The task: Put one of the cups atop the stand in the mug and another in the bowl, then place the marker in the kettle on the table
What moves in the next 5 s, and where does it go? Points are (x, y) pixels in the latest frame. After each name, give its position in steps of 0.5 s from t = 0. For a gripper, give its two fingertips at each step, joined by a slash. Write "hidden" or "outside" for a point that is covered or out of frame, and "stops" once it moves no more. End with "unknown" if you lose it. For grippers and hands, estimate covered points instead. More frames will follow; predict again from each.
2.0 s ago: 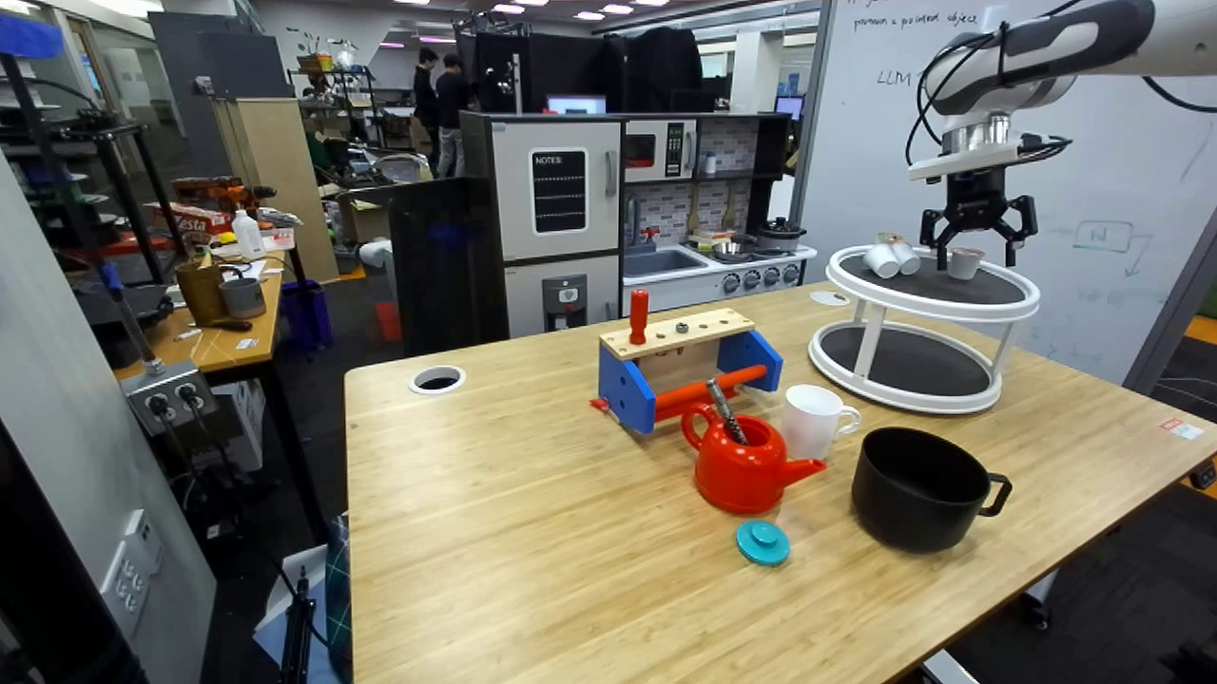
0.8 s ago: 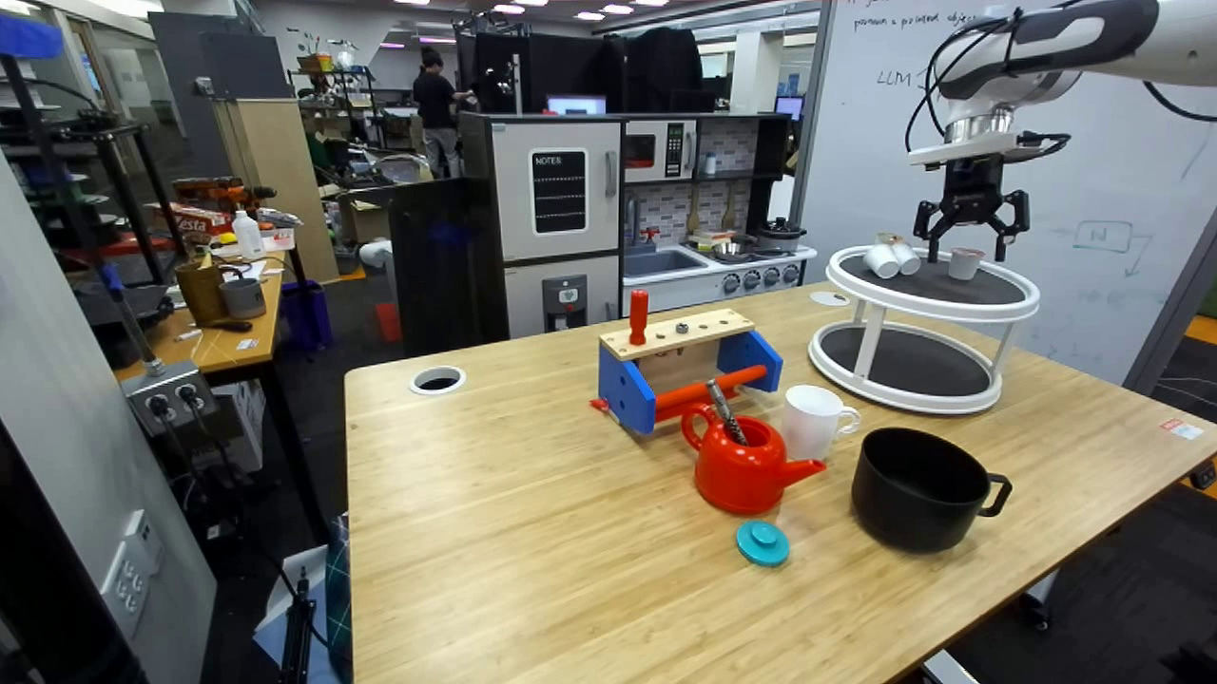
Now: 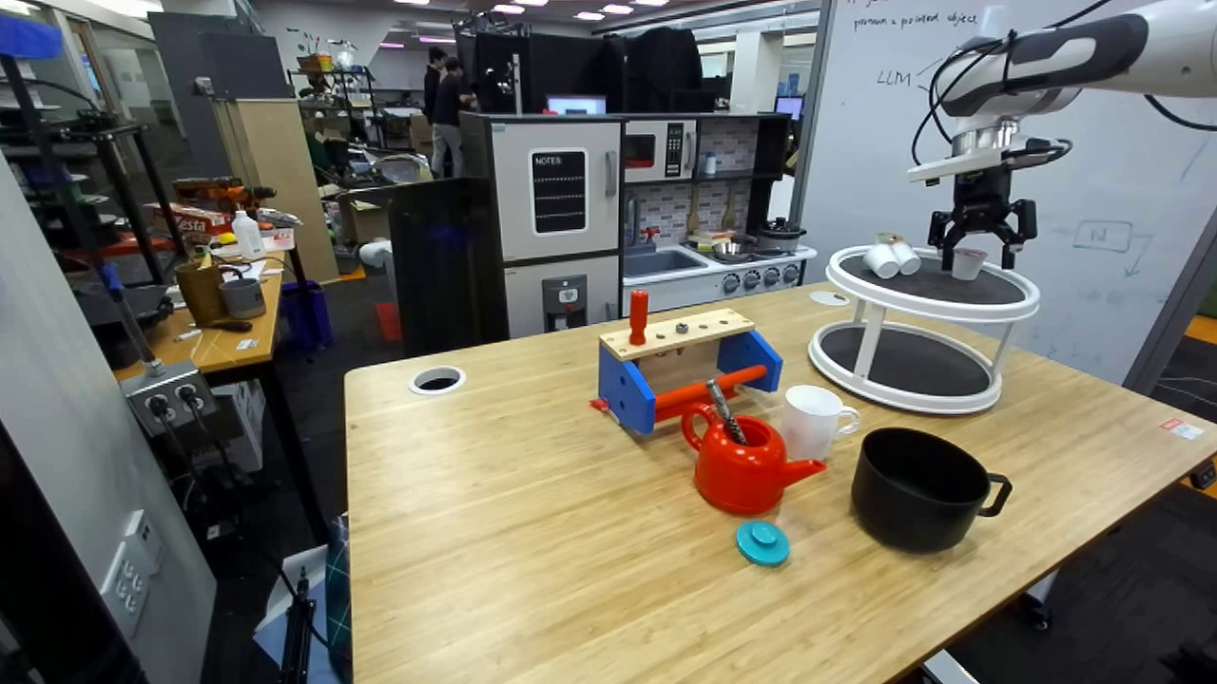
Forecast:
small white cup: (968, 264) (976, 266) (976, 264) (955, 249) (936, 231) (945, 230) (958, 232) (972, 235) (980, 248) (972, 255) (975, 289)
gripper: (1005, 271)/(950, 273) (993, 277)/(957, 278) (988, 277)/(960, 278) (969, 269)/(941, 269) (951, 243)/(921, 243) (926, 235)/(895, 236) (946, 221)/(910, 222) (993, 248)/(951, 250) (1004, 259)/(960, 260) (994, 267)/(950, 268) (1006, 304)/(959, 308)

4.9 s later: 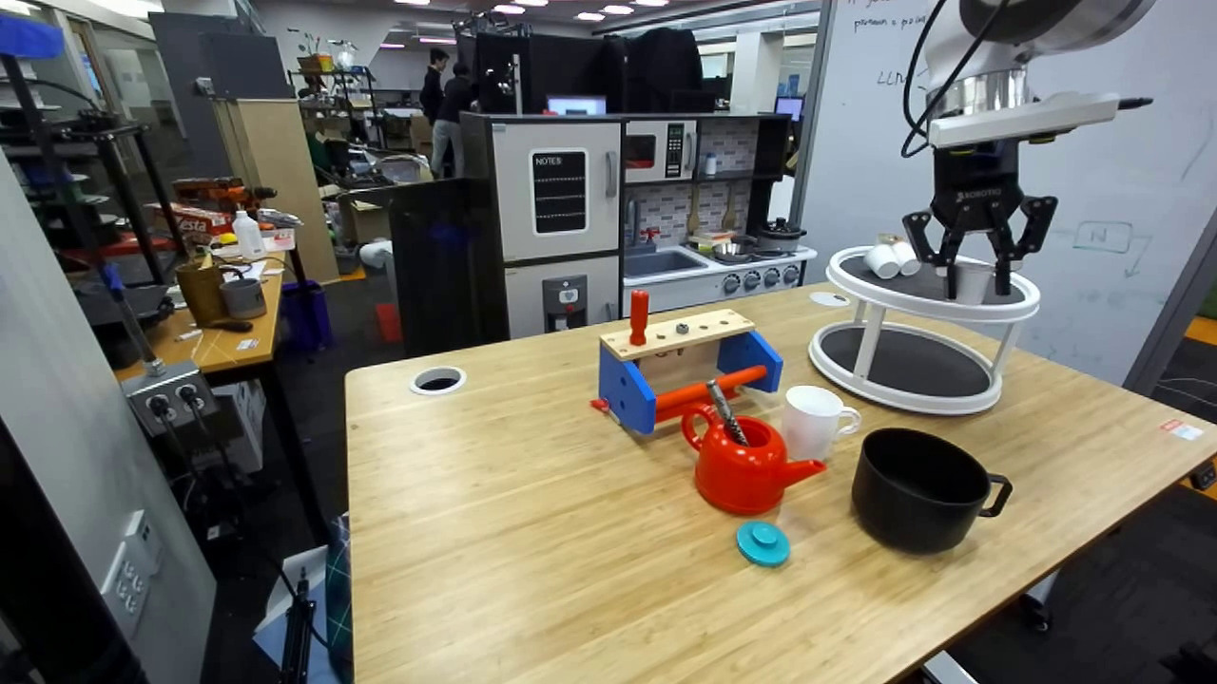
small white cup: (972, 283) (983, 307) (985, 312) (977, 312) (973, 340) (970, 375) (971, 407) (969, 422) (960, 433) (942, 442) (934, 447)
gripper: (998, 296)/(953, 299) (1013, 318)/(966, 323) (1013, 320)/(966, 326) (1003, 321)/(957, 326) (995, 339)/(948, 345) (992, 381)/(946, 387) (1006, 425)/(961, 432) (998, 432)/(953, 440) (992, 442)/(948, 451) (975, 451)/(931, 461) (956, 454)/(914, 464)

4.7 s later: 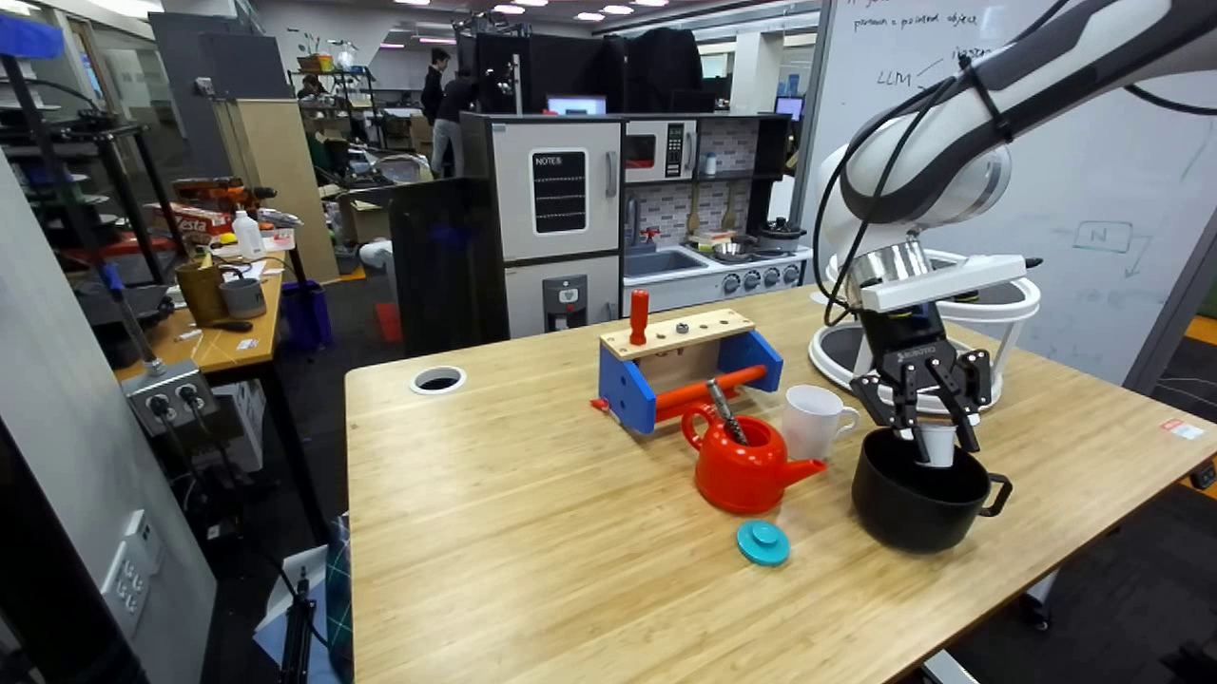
small white cup: (936, 445) (933, 448) (929, 452) (924, 461) (919, 469) (914, 474) (909, 479) stops
gripper: (967, 453)/(925, 462) (956, 457)/(915, 466) (963, 457)/(917, 469) (963, 457)/(917, 469) (970, 451)/(908, 466) (978, 442)/(898, 462) (983, 412)/(914, 431) (973, 368)/(945, 378) (896, 364)/(896, 364) (874, 355)/(874, 355) (877, 356)/(872, 359)

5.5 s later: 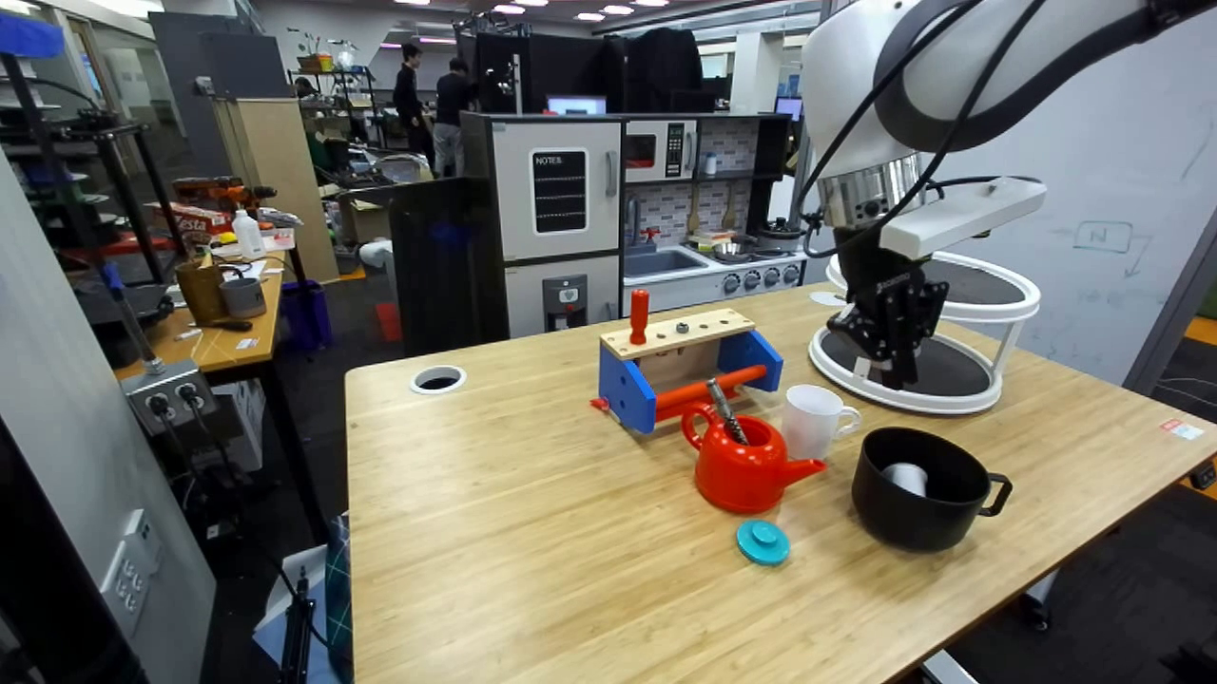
gripper: (904, 382)/(891, 388) (828, 357)/(819, 363) (786, 343)/(749, 367) (768, 330)/(715, 365) (768, 347)/(714, 380) (770, 343)/(716, 375) (763, 354)/(709, 387) (779, 363)/(724, 397) (772, 378)/(717, 412) (756, 371)/(702, 404) (749, 372)/(697, 406)

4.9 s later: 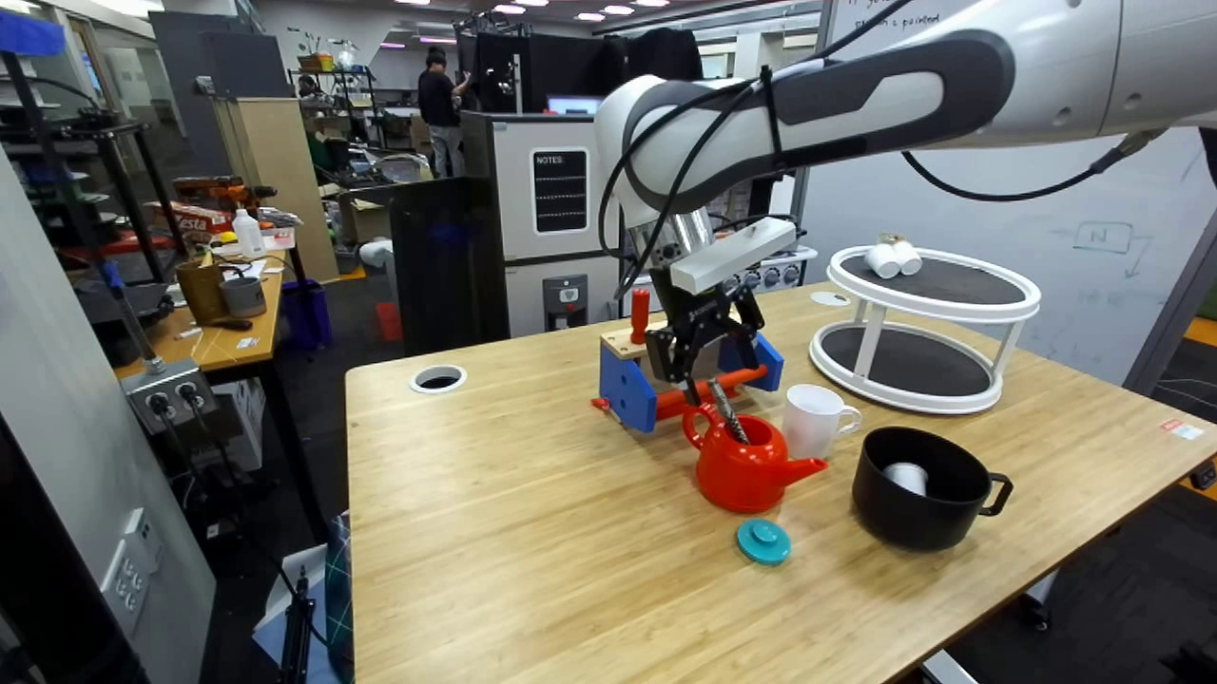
gripper: (748, 371)/(696, 404) (752, 377)/(701, 410) (749, 389)/(715, 412) (737, 400)/(730, 405) (736, 401)/(735, 401) (736, 398)/(733, 400) (748, 385)/(718, 405) (761, 374)/(711, 408) (771, 371)/(723, 405) (765, 377)/(721, 410) (753, 393)/(732, 409)

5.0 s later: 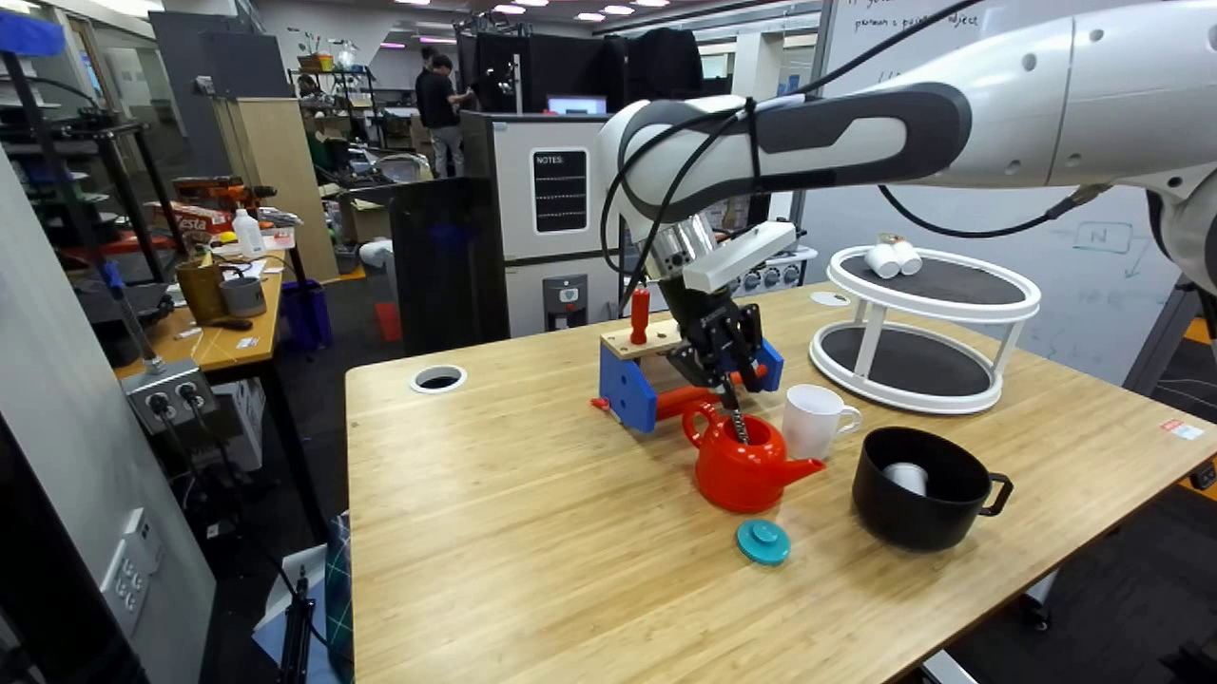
gripper: (753, 393)/(732, 409) (743, 402)/(742, 402) (747, 396)/(737, 404) (755, 387)/(727, 408) (763, 373)/(719, 409) (764, 373)/(721, 410) (752, 366)/(710, 405) (749, 377)/(715, 411) (746, 386)/(723, 410) (748, 363)/(707, 402) (748, 360)/(705, 398)

